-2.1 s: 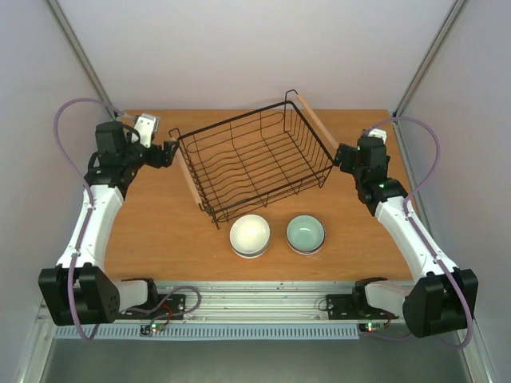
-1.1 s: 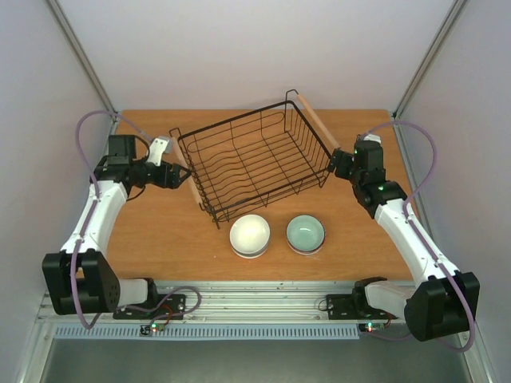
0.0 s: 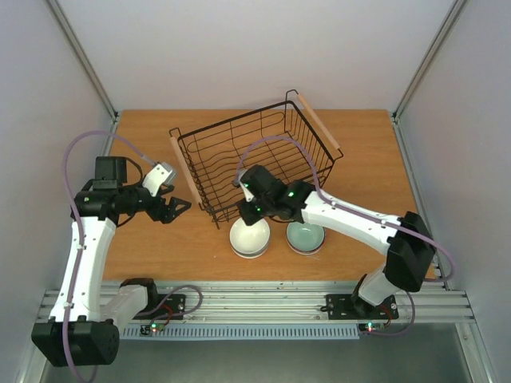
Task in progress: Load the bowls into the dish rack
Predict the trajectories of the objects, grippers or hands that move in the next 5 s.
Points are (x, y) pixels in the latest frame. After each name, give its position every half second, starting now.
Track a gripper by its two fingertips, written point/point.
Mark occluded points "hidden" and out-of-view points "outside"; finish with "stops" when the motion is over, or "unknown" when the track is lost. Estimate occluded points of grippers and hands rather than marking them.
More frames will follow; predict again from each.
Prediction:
black wire dish rack: (255, 160) (255, 156) (253, 149) (252, 144) (252, 144) (252, 144) (252, 145) (251, 146) (249, 149) stops
robot's left gripper: (177, 187)/(192, 204) (180, 193)/(194, 210) (182, 194)/(195, 210) (178, 192)/(194, 206) (175, 170)/(193, 182) (201, 159)/(218, 173) (208, 160)/(224, 173) (205, 159)/(221, 173) (203, 165)/(220, 178) (194, 156)/(215, 172) (202, 177)/(217, 196)
robot's right gripper: (240, 203)/(240, 203) (225, 207)/(225, 207) (201, 195)/(201, 195) (201, 181)/(201, 181) (244, 163)/(244, 163) (276, 142)/(297, 130) (284, 136)/(298, 128) (292, 161)/(300, 156) (290, 166)/(300, 160) (281, 162)/(299, 150) (265, 204)/(277, 191)

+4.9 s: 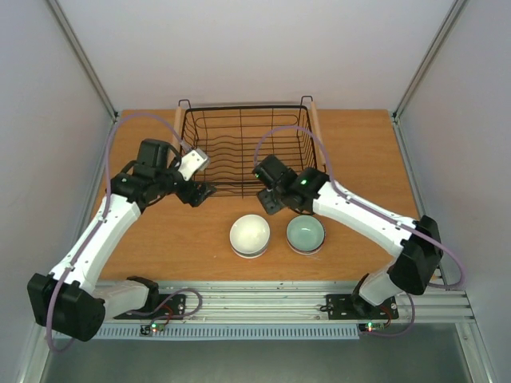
white bowl: (250, 234) (250, 234) (250, 234) (252, 232) (247, 222) (241, 212) (237, 207) (236, 206) (237, 208) (237, 206) (236, 204)
robot's left gripper: (201, 171)/(217, 190) (203, 181)/(218, 200) (203, 183)/(218, 201) (203, 183)/(219, 202) (213, 183)/(224, 203) (214, 182)/(217, 197) (220, 187)/(219, 199) (224, 195)/(221, 208) (226, 199)/(223, 211) stops
robot's right gripper: (264, 196)/(277, 182) (259, 215)/(270, 203) (262, 222)/(269, 214) (264, 217)/(265, 217) (265, 186)/(266, 185) (256, 192)/(257, 191) (247, 192)/(247, 191) (246, 190)/(246, 190) (247, 192)/(247, 192) (249, 190)/(250, 189) (248, 187)/(248, 186)

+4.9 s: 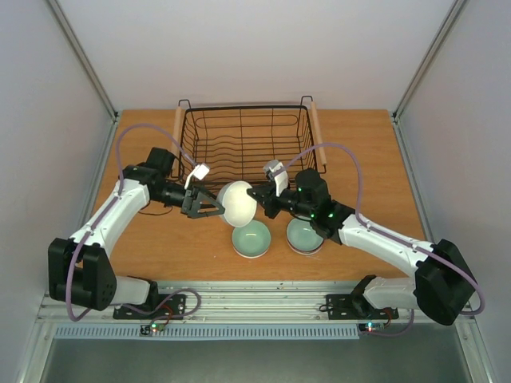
white bowl: (236, 203) (236, 204) (236, 207) (229, 158) (253, 142) (272, 134) (282, 138) (286, 142) stops
robot's left gripper: (225, 203)/(224, 211) (224, 205)/(225, 209) (223, 205)/(225, 211) (218, 161)/(227, 173) (245, 144)/(256, 160) (261, 131)/(267, 150) (280, 137)/(283, 156) (277, 138)/(281, 164) (264, 121)/(274, 145) (229, 110)/(249, 131) (228, 158)/(244, 176)
robot's right gripper: (248, 187)/(248, 186) (245, 188)/(246, 187) (240, 195)/(251, 179) (263, 182)/(287, 157) (277, 194)/(304, 172) (282, 200)/(309, 180) (285, 202)/(312, 183) (288, 201)/(316, 182) (286, 202)/(313, 183) (271, 207)/(282, 195) (264, 228)/(271, 217)

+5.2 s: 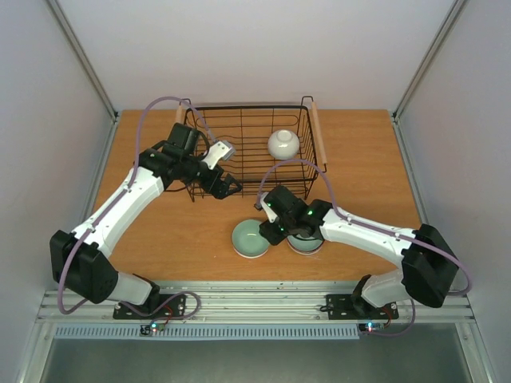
pale green bowl: (251, 238) (250, 238) (249, 238) (252, 236) (259, 225) (264, 209) (260, 199) (259, 195) (259, 195) (260, 185) (251, 146)
robot's left gripper: (226, 173)/(242, 189) (226, 175)/(242, 191) (226, 176)/(242, 192) (226, 176)/(243, 193) (236, 182)/(247, 199) (241, 187)/(244, 201) (242, 190)/(246, 200) (248, 196)/(249, 204) (250, 199)/(251, 204) (250, 194)/(253, 201) (247, 136)/(260, 151)
robot's right gripper: (259, 231)/(266, 221) (257, 229)/(263, 221) (261, 226)/(263, 224) (262, 220)/(263, 219) (270, 211)/(270, 210) (279, 197)/(280, 196) (276, 185)/(276, 184) (275, 182)/(275, 182) (275, 183)/(275, 182) (272, 190)/(284, 171) (284, 200)/(301, 175)

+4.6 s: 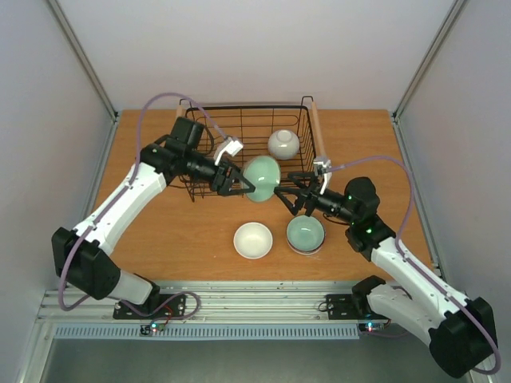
pale green bowl: (261, 178) (248, 134) hidden (248, 139) (249, 141) stops
orange bowl with white interior: (252, 240) (252, 240) (252, 240) (252, 240) (252, 240) (252, 240) (252, 240) (253, 240) (253, 237) (258, 224) (262, 211)
robot's left gripper: (250, 179)/(254, 189) (244, 140)/(257, 156) (241, 127)/(248, 145) (243, 133)/(246, 152) (239, 134)/(244, 159) (222, 96)/(243, 119) (219, 143)/(236, 160) (217, 161)/(233, 178) (217, 161)/(232, 178) (217, 162)/(230, 177) (231, 168)/(230, 178)
robot's right gripper: (275, 191)/(290, 168) (287, 205)/(303, 180) (288, 213)/(304, 189) (287, 213)/(304, 190) (288, 215)/(304, 192) (262, 219)/(276, 202) (258, 224)/(269, 210) (261, 226)/(269, 217) (264, 223)/(265, 222) (263, 208)/(264, 207) (275, 200)/(275, 199)

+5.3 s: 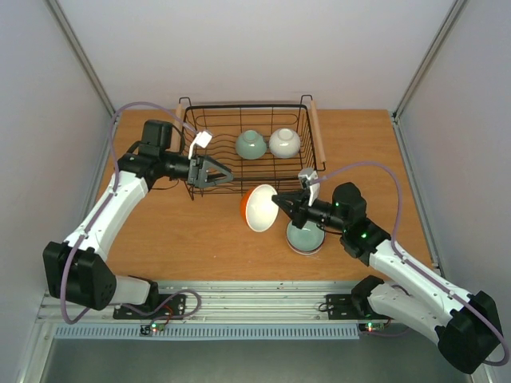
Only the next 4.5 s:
orange bowl with white interior: (259, 207) (258, 202) (258, 200) (261, 199) (250, 179) (232, 149) (216, 131) hidden hidden hidden
robot's left gripper: (232, 172)/(232, 178) (240, 183)/(242, 190) (251, 195)/(251, 203) (249, 198)/(252, 203) (249, 182)/(254, 192) (221, 144)/(234, 158) (213, 131)/(222, 145) (211, 132)/(218, 147) (208, 132)/(214, 148) (206, 134)/(216, 157)
robot's right gripper: (274, 193)/(274, 193) (274, 186)/(274, 186) (273, 186)/(274, 185) (275, 185)/(276, 184) (272, 189)/(285, 172) (275, 194)/(290, 176) (281, 204)/(296, 186) (284, 208)/(300, 189) stops

